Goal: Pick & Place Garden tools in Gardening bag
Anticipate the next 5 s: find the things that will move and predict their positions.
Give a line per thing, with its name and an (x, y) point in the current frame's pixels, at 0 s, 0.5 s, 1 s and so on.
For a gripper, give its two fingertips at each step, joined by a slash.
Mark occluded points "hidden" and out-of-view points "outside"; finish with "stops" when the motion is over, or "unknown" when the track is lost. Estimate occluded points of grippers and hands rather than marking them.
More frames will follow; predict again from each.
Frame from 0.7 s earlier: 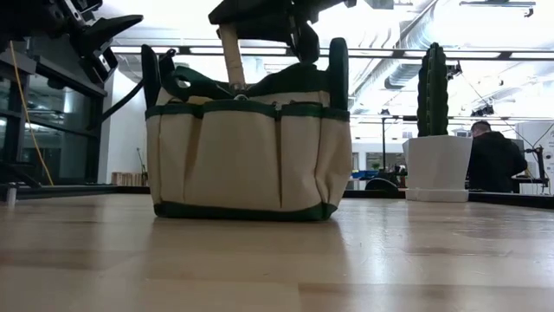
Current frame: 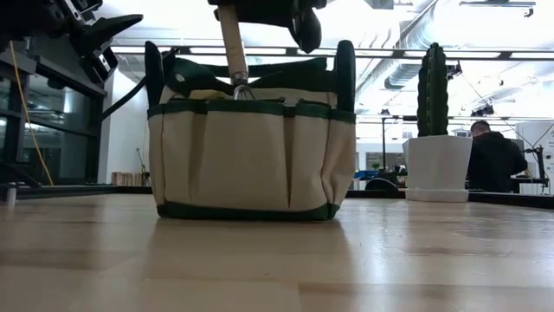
wooden-handled garden tool: (239, 76) (246, 79) (254, 82) (257, 87) (260, 92) (262, 94) (261, 92) (261, 101) stops
robot's left gripper: (140, 13)/outside (140, 12)/outside (140, 12)/outside (140, 12)/outside (137, 10)/outside (136, 8)/outside (136, 8)/outside (136, 9)/outside (133, 7)/outside outside outside
robot's right gripper: outside/(212, 8) outside (214, 1)/(217, 8) (220, 33)/(224, 45) (230, 50)/(234, 62) (256, 36)/(259, 48) outside/(256, 3) (233, 6)/(233, 6) (261, 7)/(261, 7) outside (412, 8)/(412, 8)

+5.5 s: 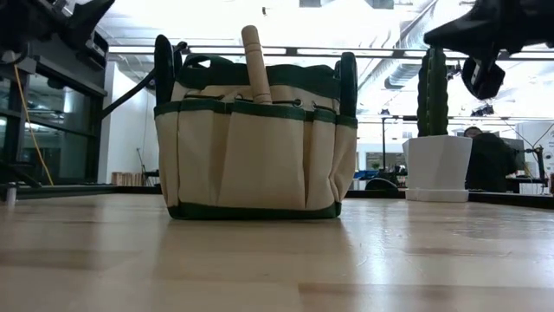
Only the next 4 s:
robot's left gripper: outside outside (127, 22)/outside (119, 11)/outside stops
robot's right gripper: (424, 37)/(424, 37) (438, 52)/(438, 52) (436, 72)/(436, 72) stops

